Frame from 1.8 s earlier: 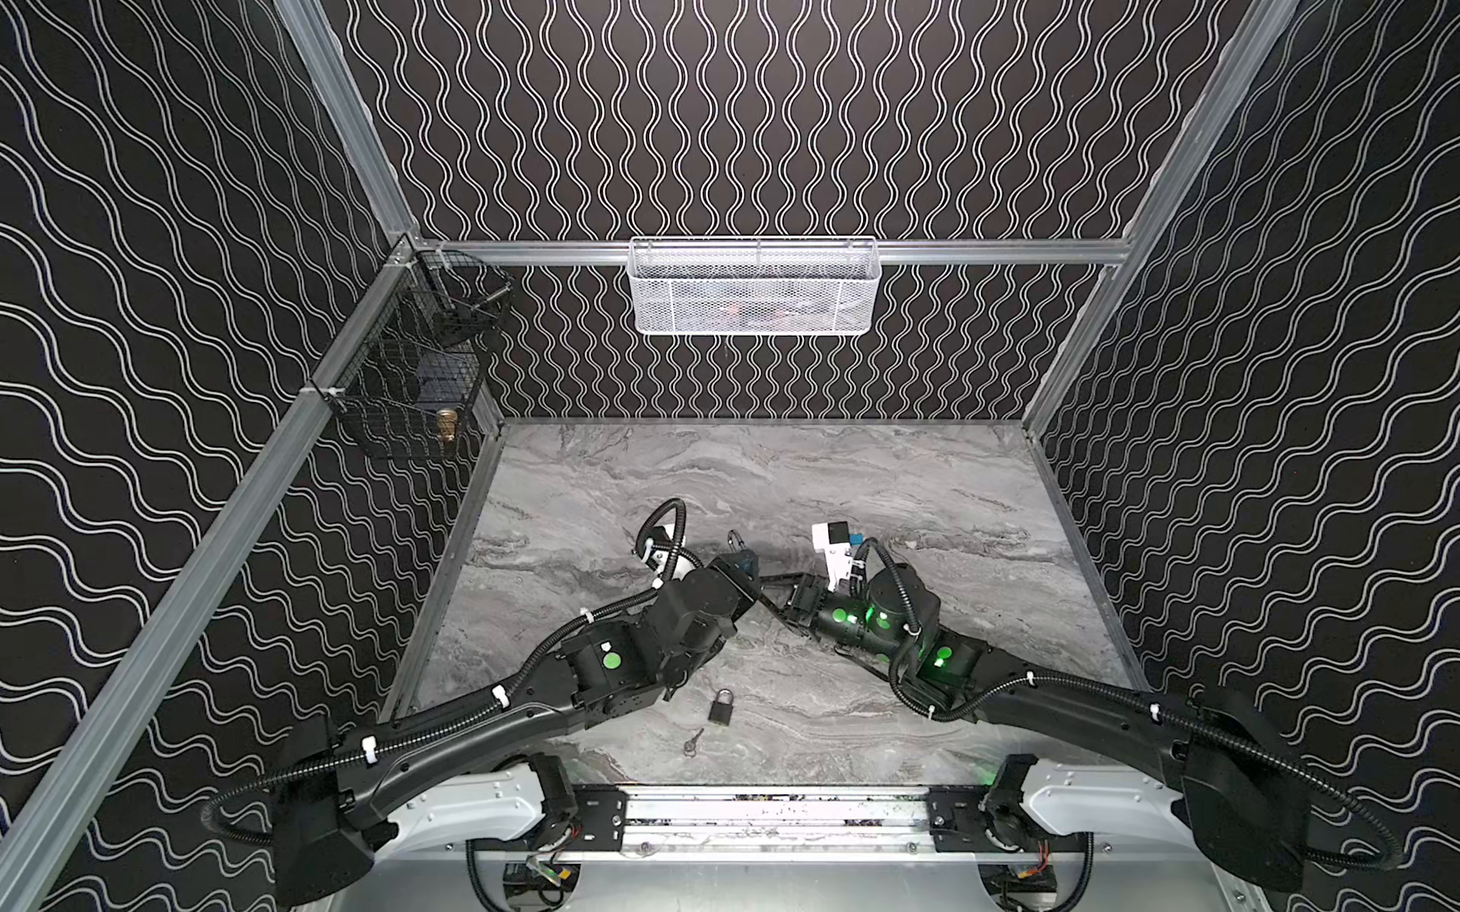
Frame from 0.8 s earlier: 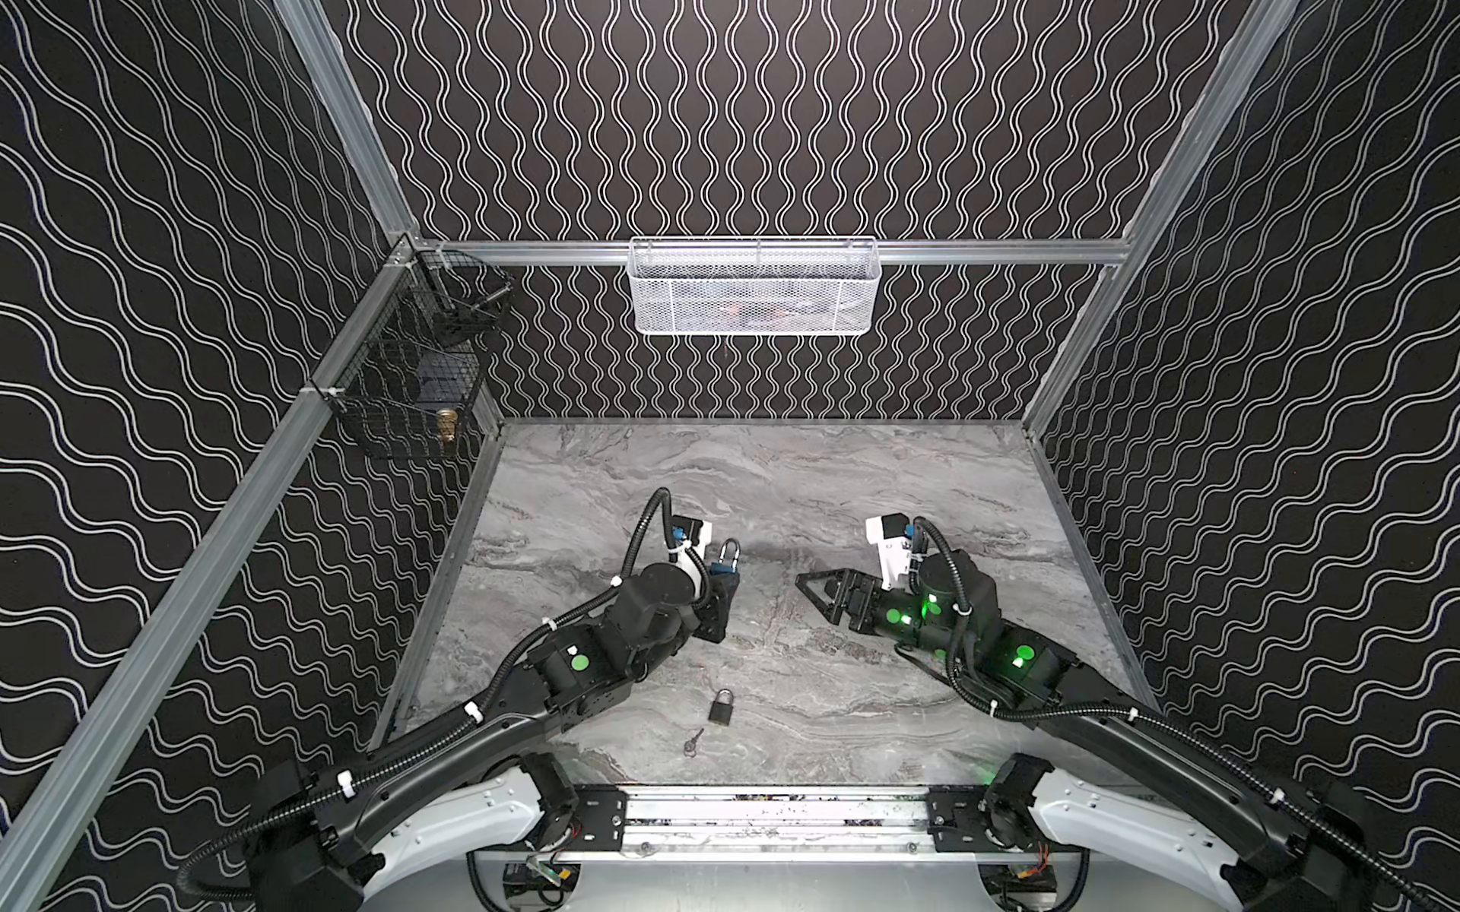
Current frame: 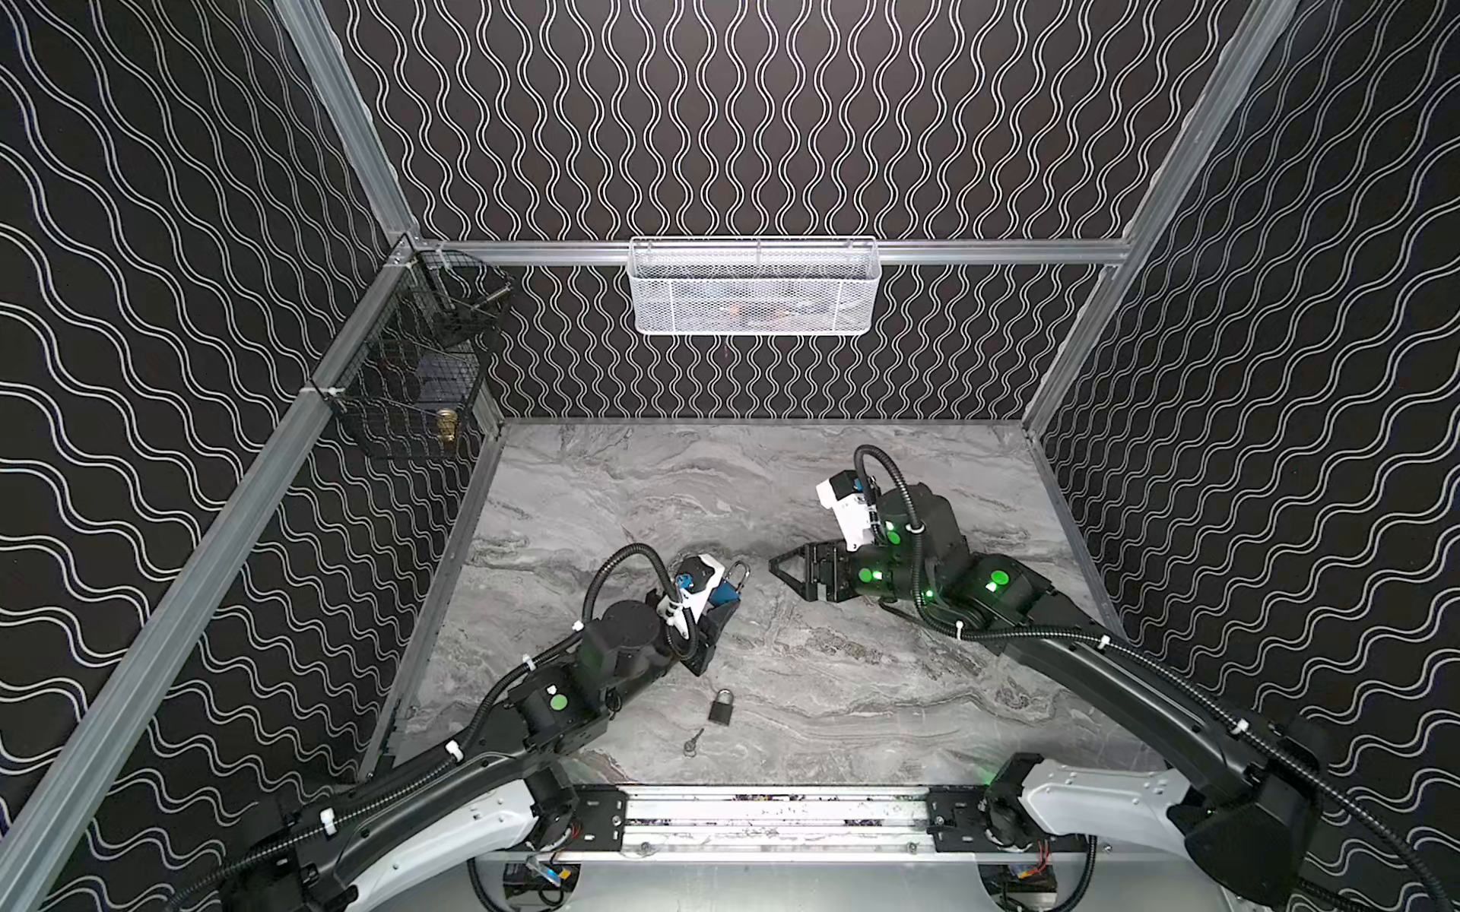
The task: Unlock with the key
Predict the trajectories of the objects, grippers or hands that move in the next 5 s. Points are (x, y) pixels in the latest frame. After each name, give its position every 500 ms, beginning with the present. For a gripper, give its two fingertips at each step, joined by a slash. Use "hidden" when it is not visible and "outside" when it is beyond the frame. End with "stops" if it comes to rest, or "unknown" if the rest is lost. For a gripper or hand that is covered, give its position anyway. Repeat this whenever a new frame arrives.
robot's left gripper: (717, 585)/(736, 600) (715, 583)/(734, 599) (717, 580)/(737, 595) (721, 577)/(740, 593) (719, 577)/(738, 592) (714, 571)/(734, 585) (712, 560)/(733, 573) (694, 576)/(716, 583) (664, 608)/(685, 609) (659, 615)/(679, 614) (656, 622)/(676, 621)
robot's right gripper: (771, 566)/(805, 556) (736, 553)/(773, 541) (731, 553)/(772, 539) (735, 551)/(778, 535) (745, 554)/(787, 539) (756, 566)/(797, 552) (778, 563)/(818, 553) (795, 587)/(832, 578) (782, 617)/(820, 610) (775, 623)/(813, 620) (778, 626)/(817, 624)

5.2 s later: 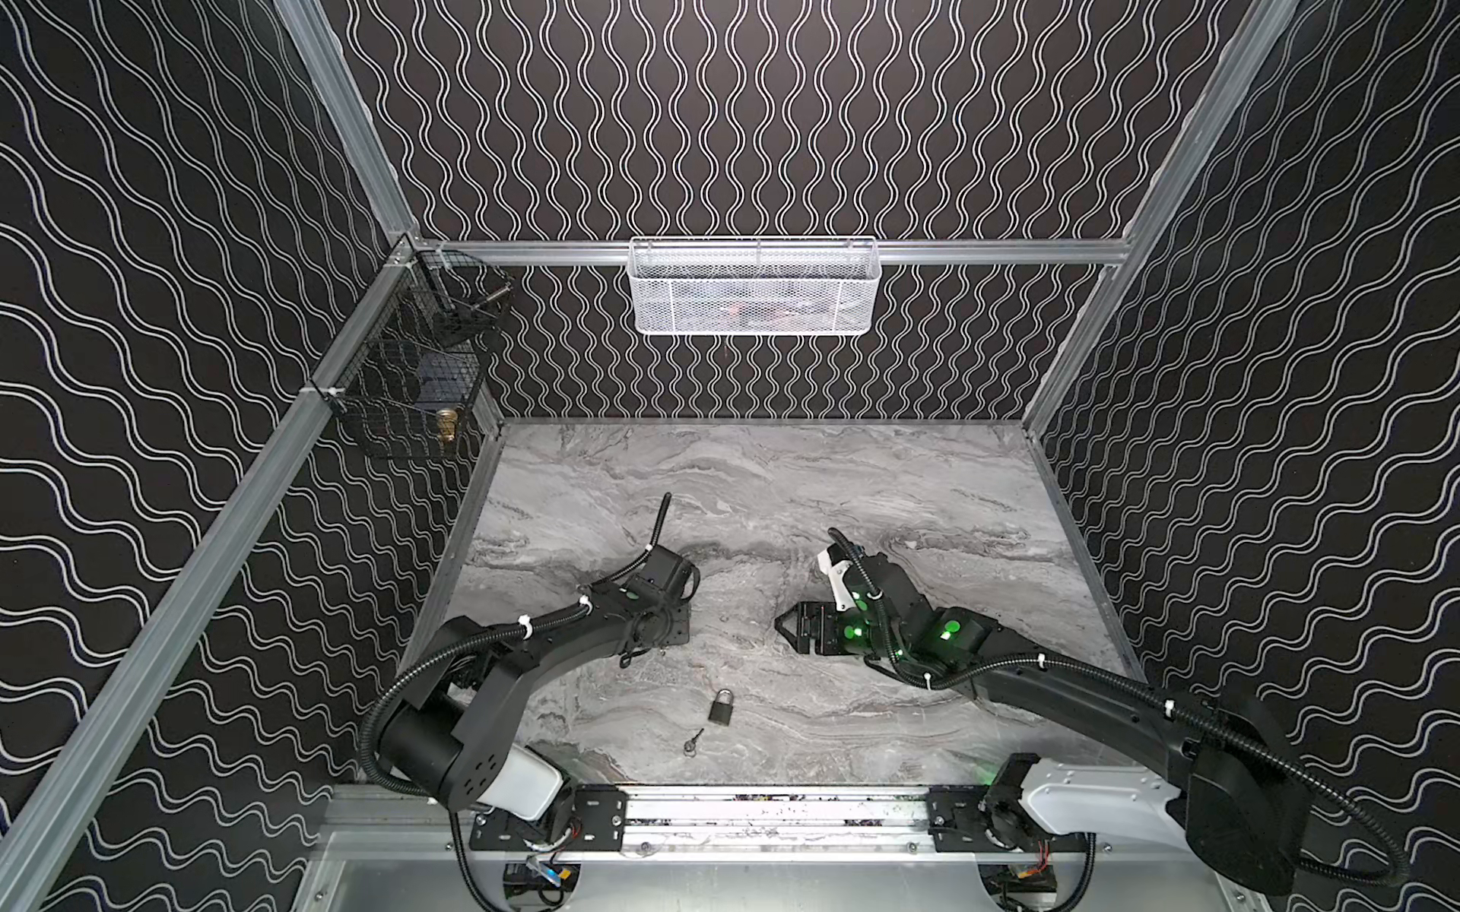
robot's left gripper: (656, 626)/(676, 624) (654, 625)/(678, 623) (646, 622)/(689, 618) (631, 609)/(684, 601) (608, 616)/(666, 603) (581, 631)/(640, 612) (564, 638)/(624, 616) stops
robot's right gripper: (776, 624)/(815, 622) (776, 624)/(814, 622) (772, 617)/(811, 613) (749, 644)/(790, 634) (706, 712)/(750, 691) (683, 742)/(722, 718) (673, 760)/(699, 738) (682, 765)/(701, 747) (684, 756)/(696, 746) (692, 750)/(694, 747) (703, 732)/(704, 732)

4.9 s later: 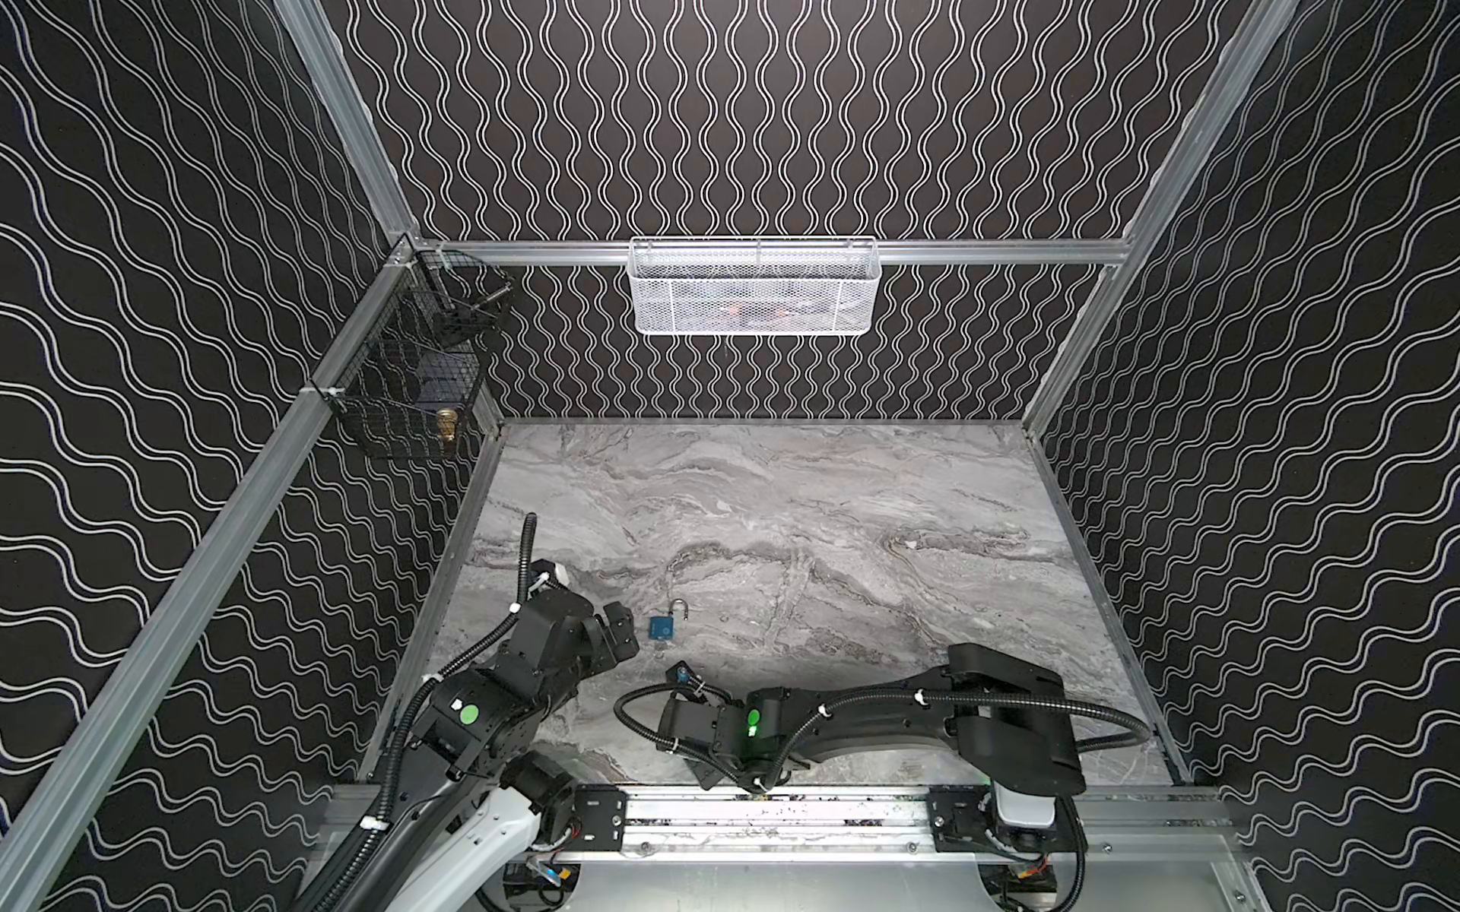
robot's left gripper: (570, 639)/(628, 614) (572, 639)/(630, 614) (566, 645)/(623, 619) (561, 651)/(618, 622) (565, 654)/(620, 624) (587, 657)/(640, 629) stops

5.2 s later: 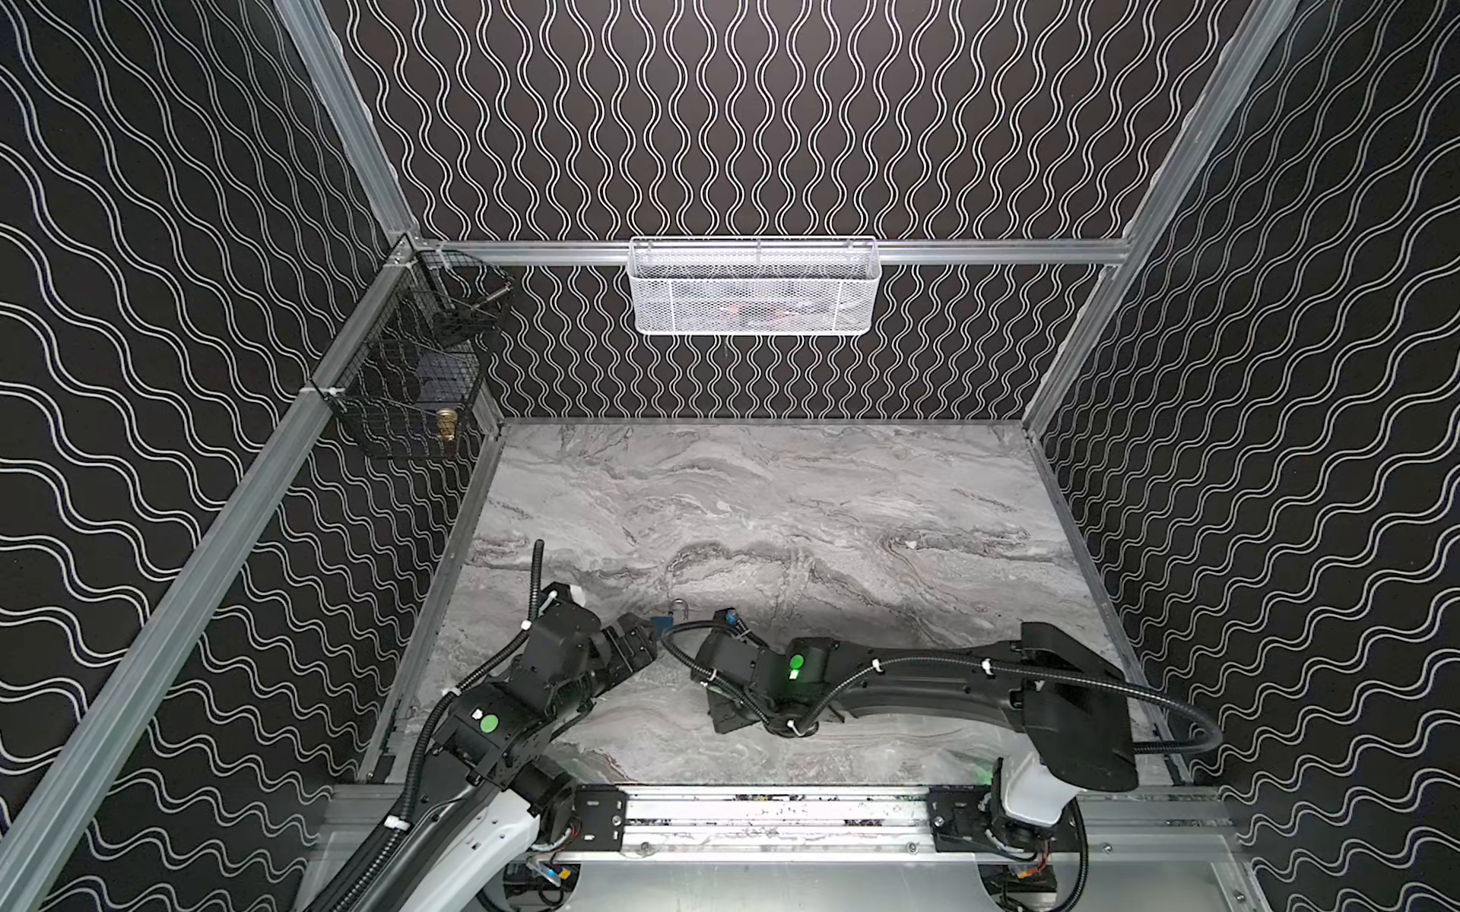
robot's left gripper: (607, 660)/(653, 628) (669, 637)/(698, 619) (727, 625)/(749, 618) (736, 622)/(749, 618) (740, 627)/(747, 624) (746, 626)/(749, 624) (748, 621)/(748, 621) (757, 602)/(758, 602) (778, 558)/(779, 558) (790, 545)/(791, 545) (791, 540)/(792, 540)
robot's right gripper: (723, 699)/(724, 699) (748, 656)/(749, 656) (753, 641)/(753, 641) (756, 643)/(756, 643) (756, 642)/(756, 642) (753, 640)/(754, 640) (755, 638)/(755, 638) (760, 620)/(777, 618) (781, 592)/(799, 583) (783, 581)/(791, 572) (781, 582)/(783, 578)

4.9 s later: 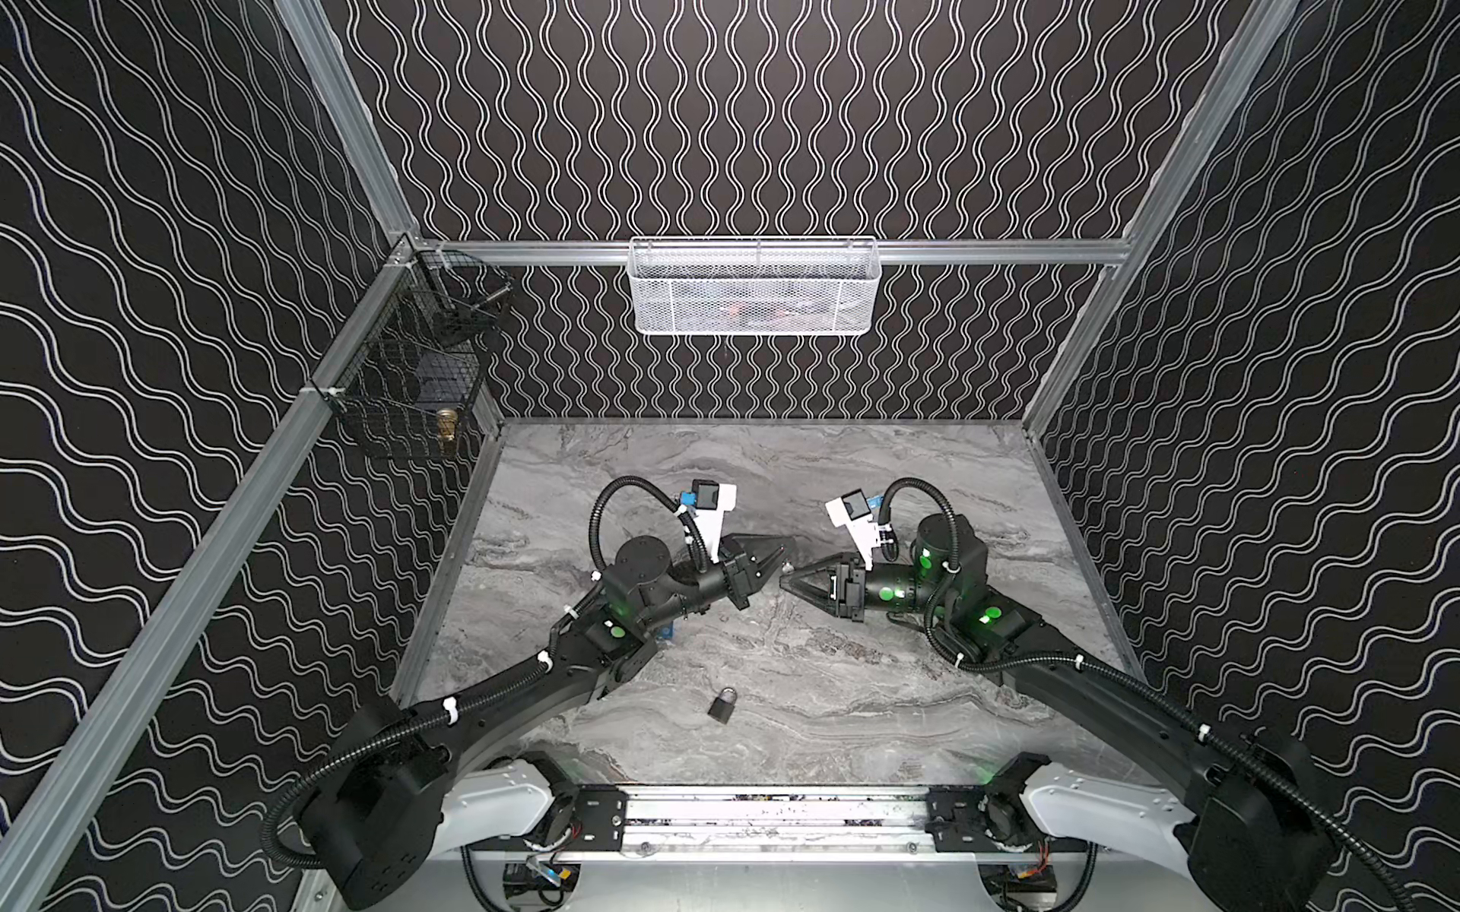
small silver key: (785, 570) (789, 565) (787, 563) (791, 570) (804, 602) (814, 660) (813, 669) stops
robot's left gripper: (791, 540)/(792, 540) (791, 538)/(792, 538) (791, 536)/(791, 536) (768, 521)/(790, 532) (725, 594)/(763, 599) (707, 669)/(748, 683) (703, 694)/(744, 707) (709, 709)/(745, 720) stops
robot's right gripper: (780, 582)/(783, 576) (784, 577)/(785, 574) (783, 574)/(783, 574) (788, 581)/(788, 581) (805, 616)/(805, 616) (813, 670)/(813, 670) (811, 680)/(811, 680) stops

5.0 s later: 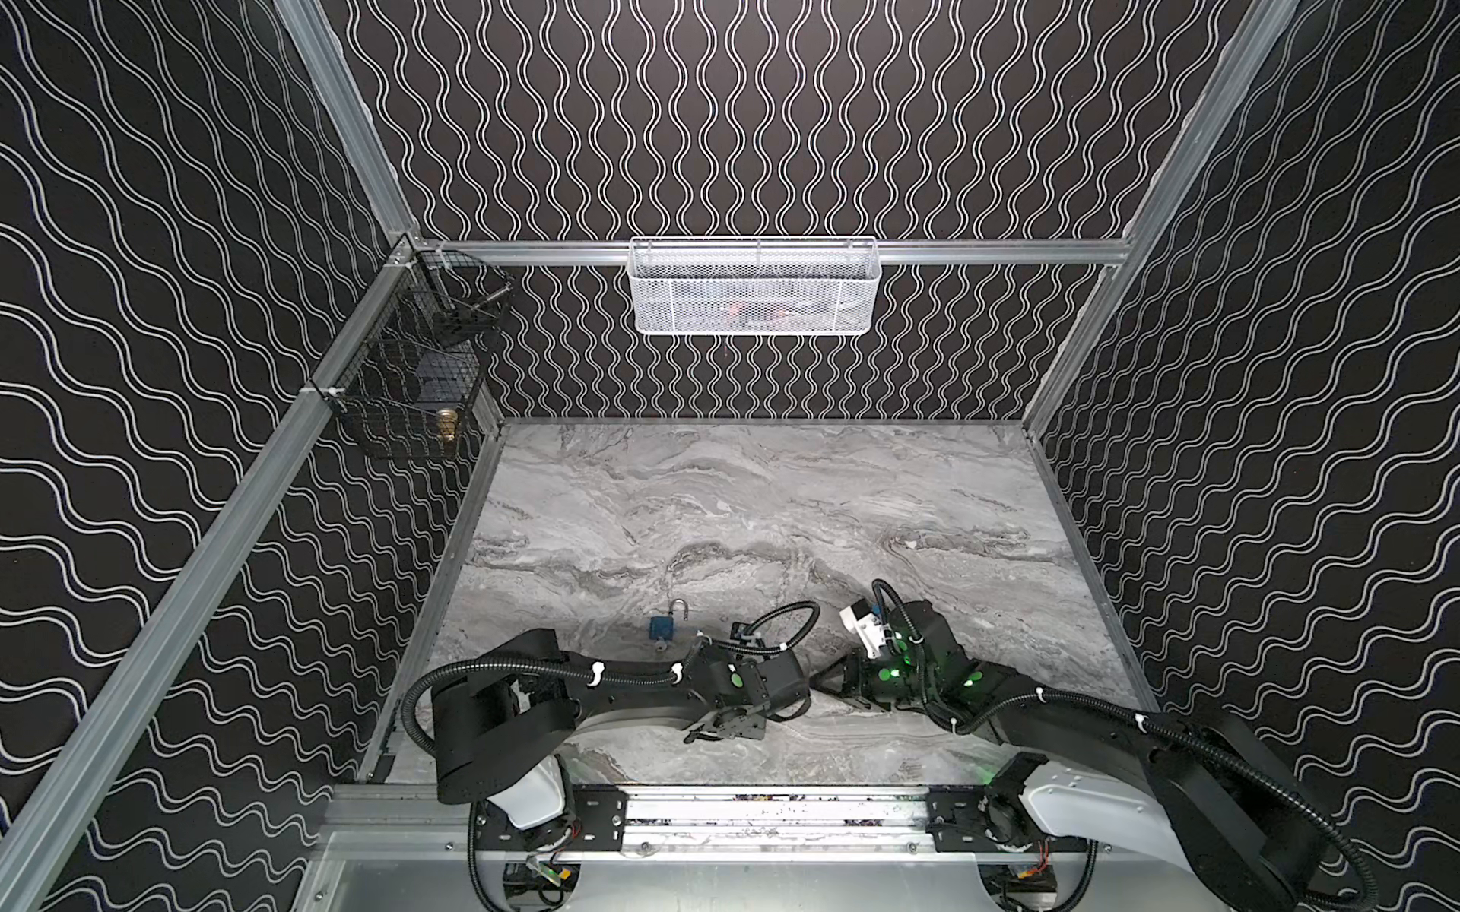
robot's left gripper: (719, 711)/(742, 714) (718, 711)/(736, 714) (707, 712)/(725, 713) (732, 661)/(750, 659) (747, 625)/(765, 622) stops
robot's right gripper: (810, 683)/(811, 683) (810, 682)/(810, 682) (810, 680)/(810, 680) (799, 683)/(799, 683) (770, 678)/(771, 678) (756, 665)/(756, 665) (757, 662)/(758, 662) (760, 659)/(761, 660) (760, 658)/(760, 658) stops

